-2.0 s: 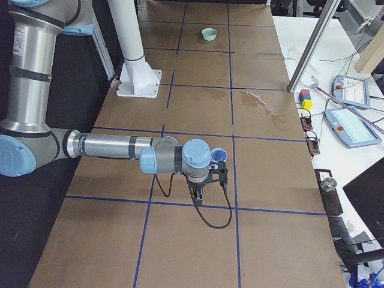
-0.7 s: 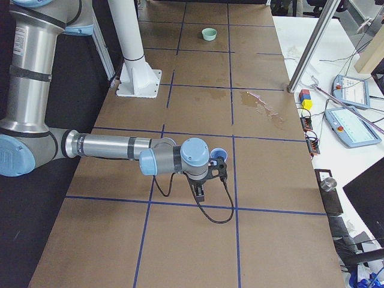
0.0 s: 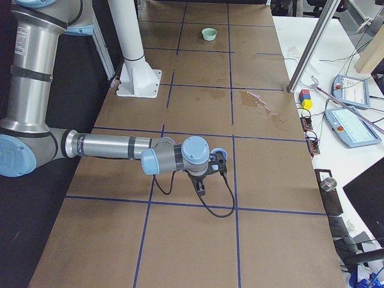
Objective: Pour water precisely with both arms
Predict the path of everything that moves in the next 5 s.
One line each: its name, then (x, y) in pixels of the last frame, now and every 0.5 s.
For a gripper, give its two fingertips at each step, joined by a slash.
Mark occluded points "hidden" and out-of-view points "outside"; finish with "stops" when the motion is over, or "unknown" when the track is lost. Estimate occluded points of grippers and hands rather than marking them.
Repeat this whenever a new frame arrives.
pale green bowl: (209, 34) (209, 34) (209, 34) (209, 34) (209, 34) (212, 36) (214, 40) (215, 52) (214, 63) (213, 74) (212, 82)
robot's left gripper: outside outside/(209, 2) (211, 6)/(210, 11) (212, 23)/(212, 27) (212, 29)/(212, 34) (211, 33)/(211, 35) (216, 36)/(216, 37) (216, 51)/(216, 51) (212, 67)/(212, 67) (214, 75)/(214, 76) (214, 80)/(214, 80)
robot's right gripper: (196, 170)/(201, 190) (196, 169)/(201, 189) (197, 169)/(201, 189) (197, 168)/(202, 188) (197, 167)/(203, 187) (197, 167)/(203, 187) (197, 167)/(202, 187) (197, 167)/(203, 187) (198, 166)/(204, 185) (198, 161)/(204, 180) (198, 157)/(205, 176)

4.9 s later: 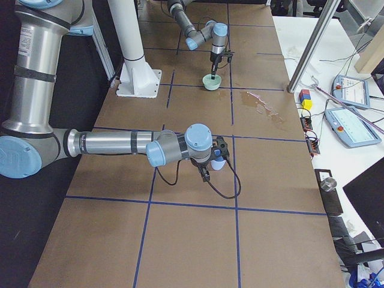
robot's left gripper: (214, 79)/(214, 79) (214, 79)/(214, 81) (215, 74)/(213, 79) (215, 73)/(213, 78) stops
robot's right gripper: (198, 158)/(204, 176) (198, 155)/(204, 174) (202, 144)/(205, 161) (203, 144)/(204, 160) (205, 148)/(206, 163) (205, 153)/(206, 167) (210, 151)/(209, 165) (211, 150)/(211, 164) (214, 152)/(214, 167) (220, 153)/(219, 167) (222, 153)/(221, 167)

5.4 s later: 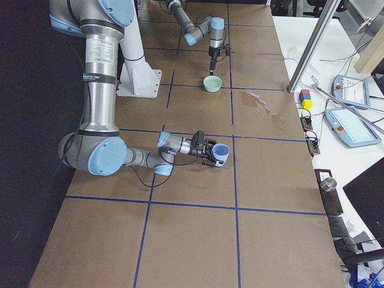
light blue cup: (220, 154) (224, 140) (227, 127) (228, 110) (221, 87) (219, 84) (217, 83) (216, 81) stops
robot's left gripper: (214, 70)/(213, 75) (214, 70)/(212, 75) (214, 69)/(212, 74) (216, 67)/(214, 72) (219, 60)/(217, 65) (220, 58)/(218, 62) stops
robot's right gripper: (224, 150)/(224, 163) (227, 137)/(228, 149) (231, 118)/(235, 128) (228, 97)/(231, 105) (222, 84)/(227, 89) (218, 85)/(223, 88) (217, 83)/(222, 83) (216, 83)/(221, 80) stops

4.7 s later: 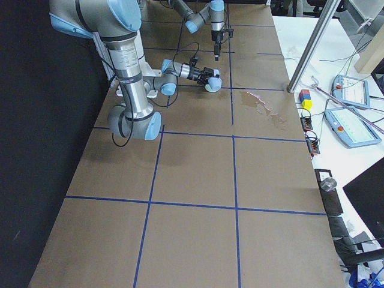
light blue cup: (214, 80) (214, 79) (213, 78) (212, 80) (211, 87) (209, 94) (210, 111) (213, 135) (214, 149) (215, 156) (214, 159)
robot's right gripper: (215, 84)/(220, 78) (215, 85)/(220, 78) (215, 82)/(219, 76) (214, 77)/(218, 77) (213, 75)/(215, 80) (212, 85)/(213, 95) (213, 111)/(213, 123) (216, 135)/(216, 147) (219, 146)/(219, 159) (219, 152)/(218, 165) (218, 157)/(218, 170)

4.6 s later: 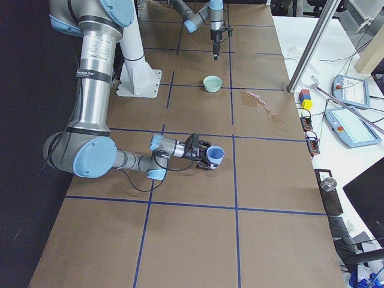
light blue cup: (215, 157) (214, 159) (213, 162) (213, 164) (213, 164) (213, 164) hidden hidden hidden (213, 164) (213, 164)
robot's left gripper: (219, 57)/(217, 61) (219, 57)/(217, 61) (218, 57)/(217, 61) (218, 57)/(217, 61) (218, 57)/(217, 60) (218, 57)/(216, 60) (218, 57)/(216, 61) (217, 59)/(215, 63) (216, 63)/(215, 68) (216, 67)/(216, 73) (214, 71)/(214, 78)
robot's right gripper: (219, 153)/(218, 166) (218, 157)/(218, 170) (217, 159)/(217, 172) (216, 158)/(216, 174) (217, 153)/(217, 170) (219, 151)/(221, 167) (225, 150)/(228, 167) (235, 157)/(239, 176) (248, 164)/(253, 185) (239, 181)/(246, 202) (226, 188)/(233, 210)

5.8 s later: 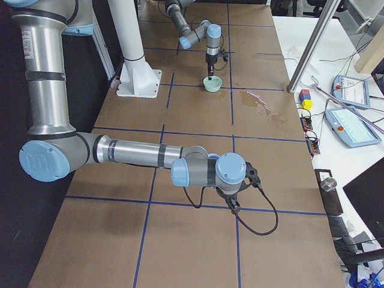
pale green bowl: (212, 84) (216, 77) (219, 69) (221, 53) (220, 43) (217, 37) (214, 31) stops
robot's left gripper: (211, 78)/(211, 81) (213, 77)/(213, 78) (219, 66)/(219, 66) (222, 52)/(222, 52) (223, 37)/(223, 37) (219, 29)/(219, 29) (216, 28)/(216, 28) (215, 28)/(215, 29) (219, 23)/(217, 25) (229, 5)/(227, 9) outside

